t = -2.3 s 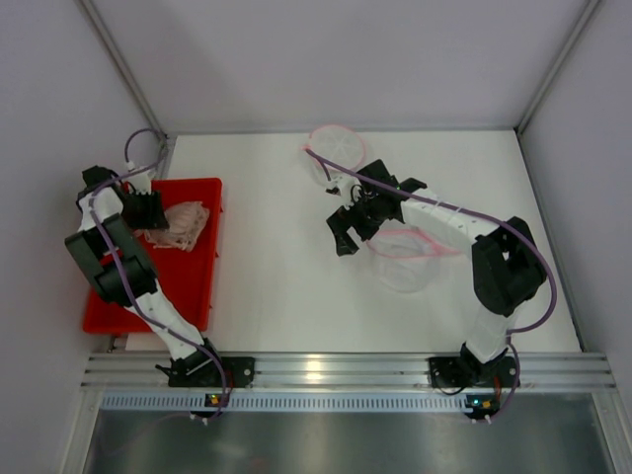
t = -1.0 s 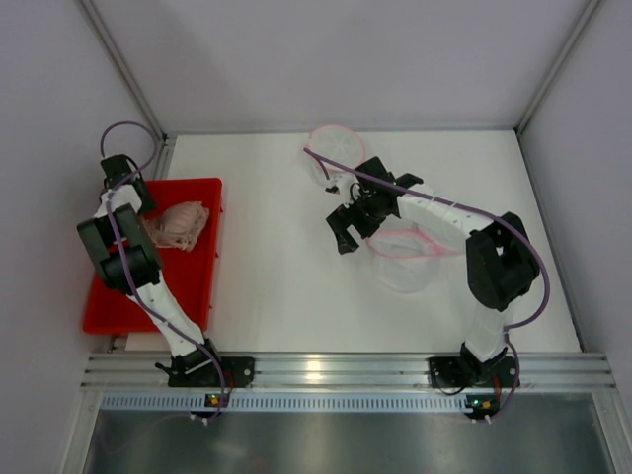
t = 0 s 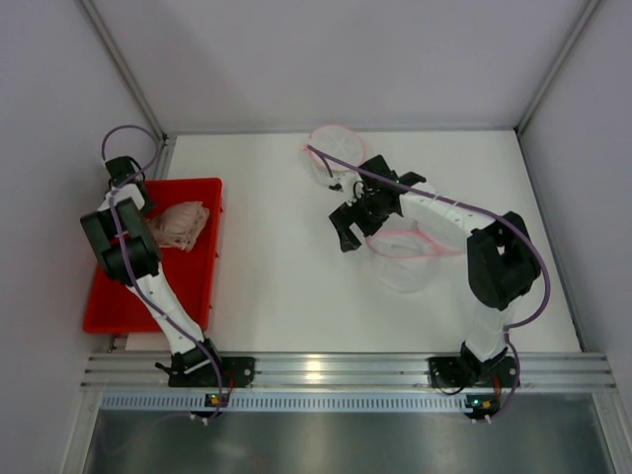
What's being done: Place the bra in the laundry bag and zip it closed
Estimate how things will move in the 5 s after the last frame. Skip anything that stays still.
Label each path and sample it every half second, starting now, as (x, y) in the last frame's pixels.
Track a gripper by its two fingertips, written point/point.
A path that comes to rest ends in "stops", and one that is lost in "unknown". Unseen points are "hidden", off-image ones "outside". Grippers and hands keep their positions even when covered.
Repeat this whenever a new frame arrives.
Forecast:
pink bra: (177, 226) (176, 192) (190, 166) (240, 197) (254, 198) (270, 202) (285, 209) (290, 268) stops
unzipped mesh laundry bag: (419, 250) (419, 250) (419, 250) (419, 250) (419, 250) (419, 250) (419, 250) (419, 250) (419, 250) (418, 252) (434, 236)
robot's left gripper: (142, 214)/(142, 214) (132, 139)/(132, 139) (136, 53)/(136, 53) (198, 82)/(198, 82) (228, 26)/(228, 26) outside (299, 167)/(299, 167) (322, 245)/(329, 254) (313, 229)/(322, 239) (306, 225)/(317, 235) (293, 218)/(306, 226)
robot's right gripper: (343, 249)/(362, 230) (353, 234)/(374, 215) (371, 222)/(394, 204) (384, 222)/(408, 206) (393, 217)/(418, 202) (400, 214)/(426, 201) (403, 214)/(428, 200) (409, 218)/(434, 203) (424, 229)/(449, 218) (423, 254)/(440, 247) (443, 234)/(443, 234)

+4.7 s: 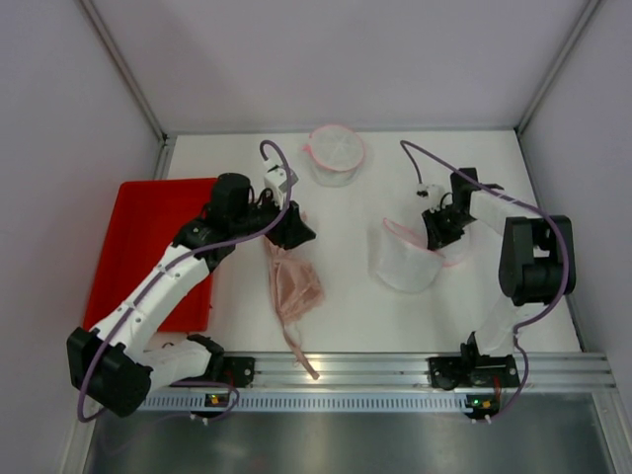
pink bra: (291, 271) (291, 271) (291, 271) (300, 272) (309, 274) (319, 275) (321, 273) stops
unzipped mesh laundry bag: (418, 253) (442, 227) (457, 218) stops
robot's left gripper: (304, 224)/(315, 234) (282, 214)/(296, 221) (261, 205)/(276, 206) (264, 211)/(275, 214) (316, 249)/(324, 253) (331, 226)/(341, 236) (290, 309)/(283, 328) (291, 343)/(277, 356) (290, 346)/(283, 352) (292, 348)/(292, 348) (310, 318)/(310, 318)
robot's right gripper: (429, 250)/(432, 249) (459, 219)/(459, 219) (465, 193)/(489, 176) (445, 165)/(476, 148) (423, 181)/(449, 171) (412, 191)/(436, 181) (389, 205)/(410, 193) (390, 208)/(412, 197) stops

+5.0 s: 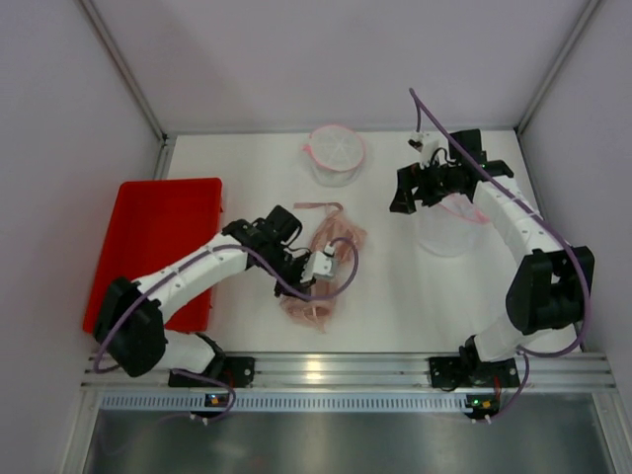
robot's left gripper: (310, 301)/(310, 301) (313, 275)/(314, 281) (303, 203)/(309, 209) (299, 197)/(305, 204) (298, 199)/(305, 208) (301, 204)/(301, 204) (314, 174)/(314, 174) (312, 244)/(312, 244) (309, 258)/(313, 267) (291, 287)/(280, 309) (299, 312)/(278, 334)
robot's right gripper: (390, 209)/(412, 198) (388, 209)/(410, 198) (388, 208)/(410, 197) (389, 211)/(411, 200) (390, 212)/(412, 201) (391, 212)/(413, 200) (392, 212)/(415, 199) (392, 212)/(413, 200) (372, 217)/(389, 207) (360, 219)/(379, 211) (357, 215)/(378, 207)

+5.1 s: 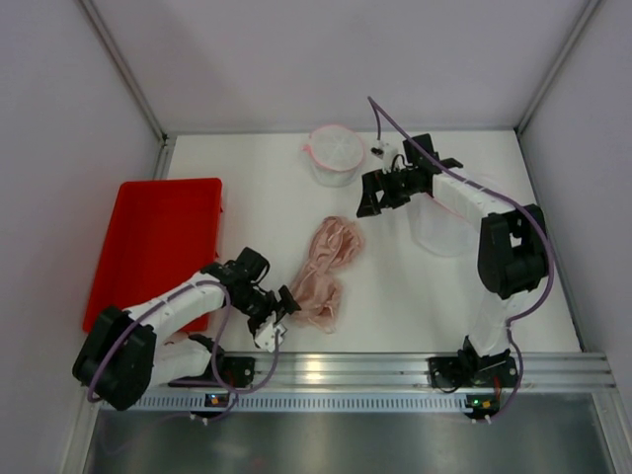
pink bra: (324, 273) (326, 271) (323, 271) (324, 264) (324, 251) (320, 245) (316, 241) (310, 235) (312, 237) (315, 241) (319, 243)
robot's left gripper: (300, 310)/(281, 331) (304, 305)/(298, 313) (306, 301)/(306, 301) (312, 294)/(312, 294) (320, 251)/(320, 251) (315, 243)/(315, 243) (315, 233)/(315, 233) (302, 229)/(302, 229) (301, 230)/(301, 230) (285, 213)/(293, 219) (278, 207)/(286, 226)
robot's right gripper: (357, 216)/(377, 207) (357, 214)/(377, 205) (356, 214)/(376, 206) (355, 214)/(374, 206) (355, 220)/(373, 212) (349, 228)/(366, 226) (340, 217)/(356, 219) (326, 224)/(340, 225) (315, 227)/(321, 228) (323, 234)/(323, 234) (327, 231)/(327, 231)

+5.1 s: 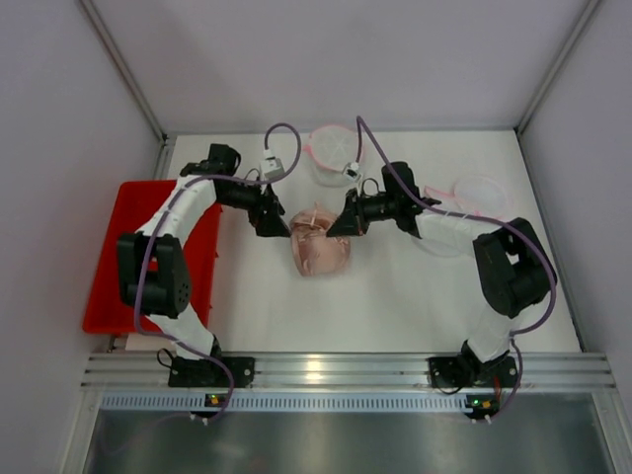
pink bra: (320, 243) (321, 258) (324, 260) (324, 216) (311, 200) (328, 198) (382, 206) (400, 230) (403, 258) (403, 271) (402, 259)
unzipped mesh laundry bag: (455, 217) (455, 217) (455, 217) (458, 215) (454, 222) (424, 249) (417, 259) (415, 268) (412, 279) (407, 280) (400, 267)
robot's left gripper: (286, 213)/(291, 233) (314, 248)/(313, 266) (315, 258)/(315, 259) (313, 215)/(313, 216) (299, 200)/(299, 201) (310, 196)/(310, 197) (380, 211)/(381, 212) (399, 260)/(400, 260) (419, 278)/(420, 278) (406, 281)/(411, 281) (355, 222)/(370, 227)
robot's right gripper: (327, 234)/(327, 233) (325, 242)/(325, 242) (351, 227)/(358, 216) (415, 182)/(434, 172) (419, 220)/(425, 216) (423, 284)/(423, 275) (442, 287)/(441, 284) (440, 278)/(439, 277) (436, 272)/(436, 272) (438, 270)/(438, 270) (437, 276)/(437, 276)

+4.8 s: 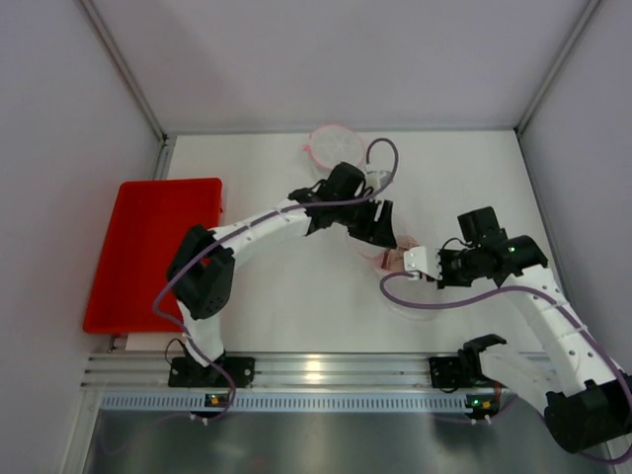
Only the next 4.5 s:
pink bra: (401, 259) (403, 259) (403, 259) (405, 260) (402, 265) (397, 264) (391, 254) (388, 252) (384, 252) (379, 252)
unzipped mesh laundry bag: (400, 269) (399, 263) (399, 263) (400, 264) (396, 257) (391, 247) (387, 231) (386, 230) (383, 233) (379, 248)
robot's left gripper: (380, 240)/(395, 245) (323, 230)/(339, 230) (347, 228)/(360, 225) (363, 228)/(363, 228) (360, 201)/(360, 201) (351, 194)/(351, 194) (351, 183)/(351, 183) (348, 183)/(348, 183) (347, 184)/(347, 184) (354, 203)/(354, 203)
robot's right gripper: (438, 276)/(438, 275) (435, 276)/(435, 276) (435, 276)/(435, 276) (433, 276)/(433, 275) (416, 251)/(419, 244) (398, 228)/(398, 228) (391, 236)/(391, 236) (402, 205)/(411, 205) (406, 216)/(427, 209) (404, 248)/(405, 248)

